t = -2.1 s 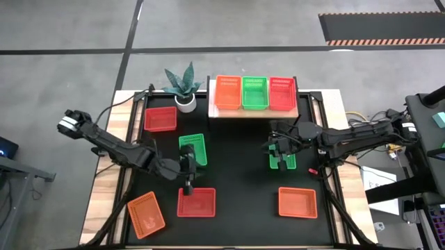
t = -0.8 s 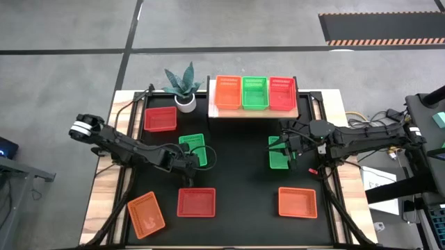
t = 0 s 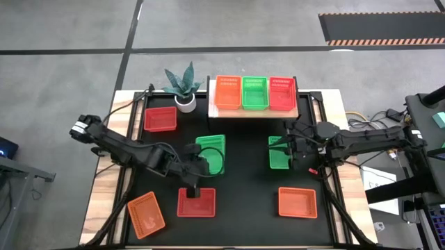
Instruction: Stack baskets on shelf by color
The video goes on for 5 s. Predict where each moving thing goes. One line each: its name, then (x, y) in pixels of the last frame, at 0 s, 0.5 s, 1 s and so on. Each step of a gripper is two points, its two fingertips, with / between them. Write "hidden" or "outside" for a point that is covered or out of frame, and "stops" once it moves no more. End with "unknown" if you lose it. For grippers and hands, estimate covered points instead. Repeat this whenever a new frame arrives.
green plastic basket: (211, 154) (236, 138) (251, 90) (256, 86) (251, 84) (250, 84) (250, 85) (250, 85) (250, 85) (254, 90) (254, 93)
left gripper: (206, 163)/(205, 166) (230, 156)/(229, 158) (250, 111)/(250, 114) (257, 103)/(257, 106) (255, 100)/(255, 102) (254, 99)/(254, 102) (254, 100)/(254, 103) (254, 101)/(254, 103) (254, 101)/(254, 103) (253, 98)/(254, 105) (244, 115)/(244, 124)
right gripper: (268, 145)/(268, 148) (277, 140)/(278, 142) (286, 138)/(286, 140) stops

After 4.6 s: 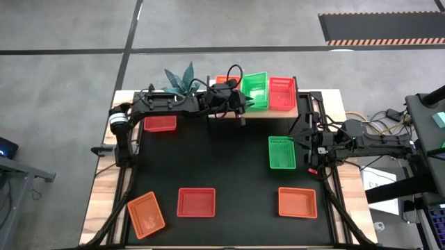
left gripper: (253, 98)/(254, 105) (242, 119)/(242, 129) (231, 138)/(229, 146) (219, 155)/(218, 159) (212, 165)/(211, 167) (212, 165)/(211, 167) (211, 160)/(209, 168) (204, 170)/(199, 181) (191, 190)/(185, 198) (186, 189)/(182, 193) (192, 173)/(189, 176)
right gripper: (286, 138)/(287, 140) (286, 137)/(287, 139) (279, 132)/(280, 134) (267, 123)/(267, 126) (259, 115)/(259, 117) (260, 112)/(260, 114) (264, 126)/(265, 131) (268, 140)/(269, 149) (267, 143)/(269, 155) (257, 151)/(259, 163) (234, 165)/(236, 178)

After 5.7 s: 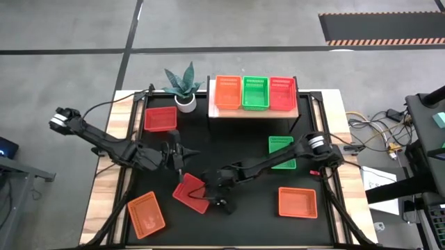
red plastic basket: (193, 193) (195, 190) (197, 186) (223, 150) (249, 114) (272, 85) (277, 87) (281, 88) (281, 90) (282, 94) (282, 94)
right gripper: (202, 185)/(204, 199) (203, 187)/(205, 196) (205, 190)/(207, 193) (226, 158)/(228, 161) (248, 126)/(249, 129) (266, 101)/(267, 104) (272, 101)/(272, 104) (276, 101)/(277, 104) (277, 101)/(277, 105) (280, 99)/(279, 106) (281, 101)/(281, 106)

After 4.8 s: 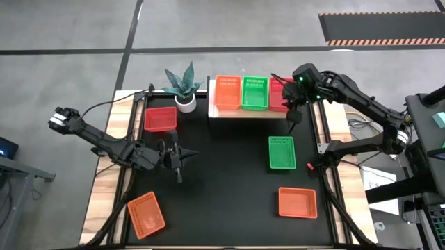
left gripper: (199, 151)/(199, 153) (199, 151)/(199, 153) (199, 151)/(199, 153) (200, 152)/(200, 154) (202, 171)/(198, 177) (204, 191)/(197, 199) (194, 203)/(186, 212) (177, 211)/(169, 219) (161, 219)/(151, 226) (154, 222)/(150, 226) (155, 221)/(152, 224)
right gripper: (282, 101)/(282, 106) (280, 101)/(280, 106) (282, 101)/(282, 106) (271, 122)/(272, 126) (264, 132)/(265, 136) (257, 143)/(257, 145) (255, 147)/(256, 149) (257, 148)/(258, 150) stops

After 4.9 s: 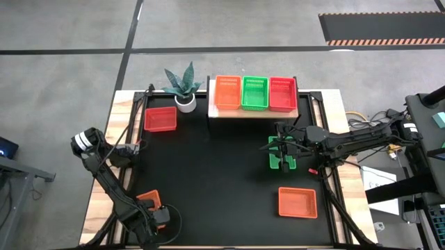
orange plastic basket: (149, 212) (159, 207) (184, 173) (210, 127) (228, 85) (230, 88) (230, 89) (230, 89) (227, 90) stops
left gripper: (154, 222)/(151, 224) (164, 217)/(162, 219) (185, 185)/(183, 188) (207, 144)/(206, 147) (224, 104)/(223, 107) (229, 103)/(228, 106) (231, 103)/(230, 106) (231, 103)/(231, 106) (231, 98)/(232, 105) (233, 94)/(233, 101) (230, 97)/(231, 101)

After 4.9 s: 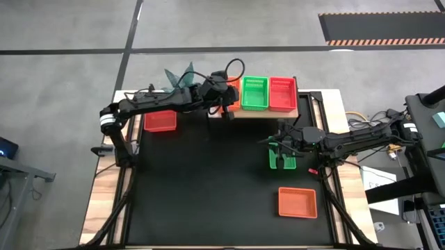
green plastic basket: (282, 152) (282, 152) (282, 152) (282, 152) (282, 152) (282, 152) (282, 152) (282, 153) (274, 155) (257, 158) (241, 160)
left gripper: (234, 97)/(234, 101) (220, 97)/(221, 101) (214, 99)/(214, 104) (212, 114)/(211, 119) (207, 137)/(205, 144) (201, 154)/(199, 162) (200, 158)/(198, 166) (200, 158)/(198, 166) (199, 158)/(198, 165) (199, 156)/(198, 160) (200, 153)/(200, 156)
right gripper: (257, 141)/(257, 143) (257, 141)/(257, 143) (257, 141)/(257, 143) (262, 144)/(262, 150) (271, 152)/(272, 164) (274, 156)/(276, 170) (273, 158)/(277, 171) (274, 163)/(276, 169) (269, 166)/(270, 169) (256, 170)/(257, 173) (245, 174)/(246, 176)

